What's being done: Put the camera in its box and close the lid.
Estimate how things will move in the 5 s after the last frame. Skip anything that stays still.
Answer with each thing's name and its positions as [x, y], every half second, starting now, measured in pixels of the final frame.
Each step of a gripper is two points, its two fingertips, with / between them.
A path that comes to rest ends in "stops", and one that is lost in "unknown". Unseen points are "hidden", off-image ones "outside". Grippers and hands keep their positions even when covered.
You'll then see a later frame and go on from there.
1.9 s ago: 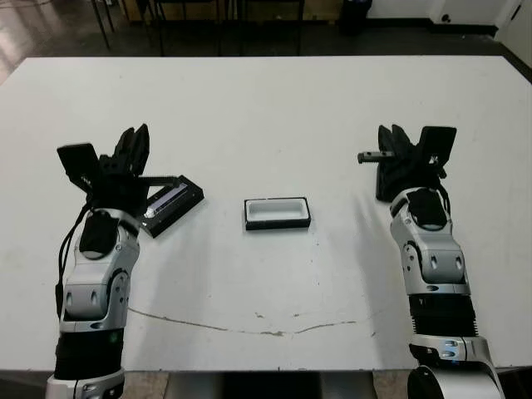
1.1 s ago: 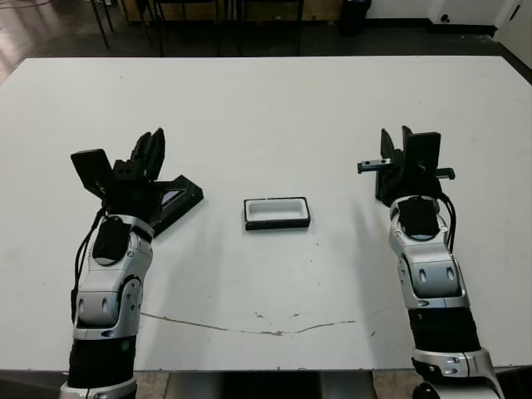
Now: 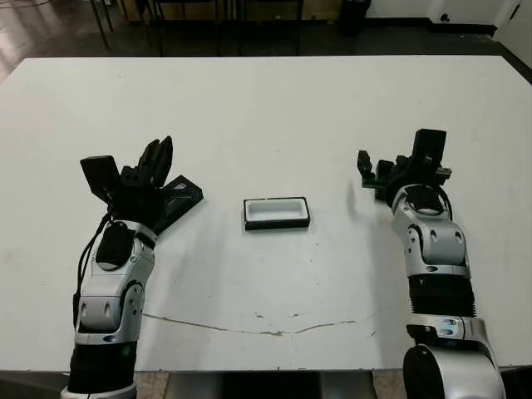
small black camera: [386, 182] [386, 182] [386, 182] [386, 182] [385, 182] [386, 173] [388, 142] [350, 131] [311, 180] [294, 200] [292, 205]
left gripper: [158, 139]/[170, 136] [160, 144]/[172, 140] [161, 146]/[173, 143] [162, 147]/[174, 144] [162, 148]/[175, 145] [163, 148]/[175, 146] [164, 151]/[176, 148] [165, 153]/[177, 151] stops
right gripper: [362, 150]/[434, 151] [353, 163]/[421, 164] [356, 170]/[411, 171] [367, 172]/[402, 173] [375, 175]/[396, 175] [375, 170]/[399, 169] [379, 143]/[407, 138] [348, 144]/[364, 121] [308, 187]/[310, 162] [293, 210]/[291, 183] [289, 214]/[288, 189]

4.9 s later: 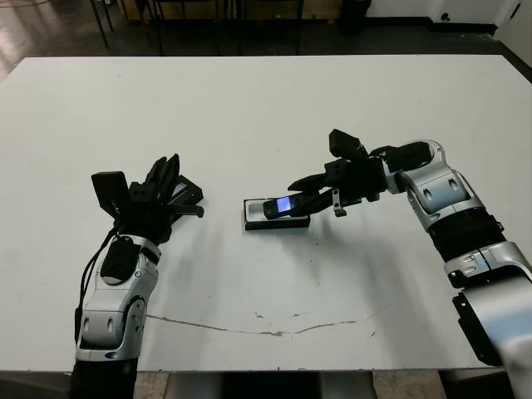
small black camera: [292, 204] [292, 205] [292, 206] [287, 208] [275, 209] stops
left gripper: [165, 157]/[177, 154] [165, 157]/[178, 154] [166, 157]/[178, 154] [166, 157]/[178, 154] [167, 157]/[180, 154] [167, 157]/[180, 154] [163, 158]/[176, 155] [144, 149]/[166, 160] [133, 145]/[166, 179] [154, 165]/[184, 201] [147, 176]/[186, 209]
right gripper: [289, 214]/[288, 189] [289, 214]/[288, 189] [289, 215]/[287, 190] [285, 219]/[283, 194] [273, 219]/[270, 195] [266, 221]/[262, 198] [284, 175]/[307, 137] [315, 150]/[348, 115] [349, 153]/[367, 139] [353, 151]/[363, 142] [353, 153]/[363, 145]

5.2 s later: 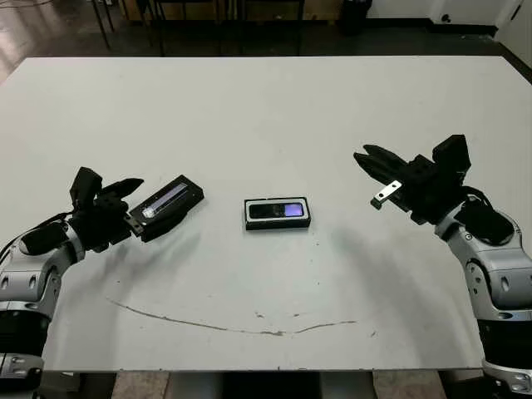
black box lid: [167, 205] [167, 205] [167, 205] [166, 205] [182, 179] [200, 162] [226, 185] [245, 197] [254, 202] [262, 204] [275, 206]
left gripper: [144, 180]/[187, 213] [145, 193]/[185, 226] [141, 195]/[180, 225] [149, 199]/[175, 221] [164, 169]/[189, 198] [181, 149]/[206, 182] [212, 168]/[230, 201] [234, 180]/[247, 212] [240, 186]/[253, 218] [248, 189]/[258, 223] [261, 194]/[272, 228]
right gripper: [353, 154]/[363, 145] [353, 156]/[363, 148] [353, 158]/[362, 150] [352, 159]/[362, 151] [352, 161]/[362, 153] [353, 162]/[362, 154] [353, 164]/[362, 156] [352, 167]/[361, 159] [351, 169]/[360, 161] stops

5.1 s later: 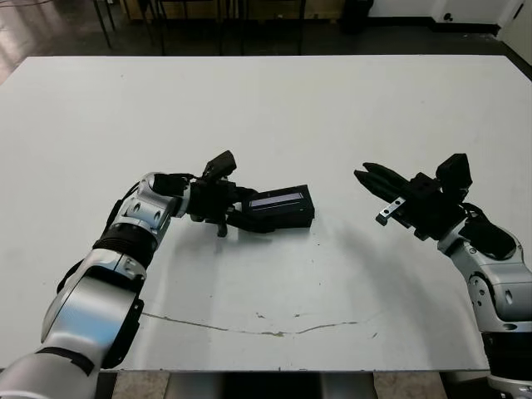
black box lid: [278, 206] [281, 208] [285, 213] [288, 214] [283, 213] [279, 213] stops
left gripper: [263, 195]/[275, 229] [267, 197]/[279, 231] [272, 199]/[282, 233] [267, 197]/[278, 234] [230, 188]/[244, 234] [193, 179]/[211, 234] [215, 162]/[238, 202] [278, 140]/[304, 149] [289, 184]/[303, 187] [269, 187]/[281, 190] [190, 134]/[204, 133]
right gripper: [354, 171]/[363, 164] [354, 172]/[363, 165] [354, 173]/[363, 166] [355, 174]/[364, 166] [355, 174]/[364, 166] [355, 174]/[364, 166] [357, 171]/[366, 164] [360, 166]/[370, 160] [361, 164]/[371, 157] [361, 162]/[371, 156] [368, 150]/[379, 145]

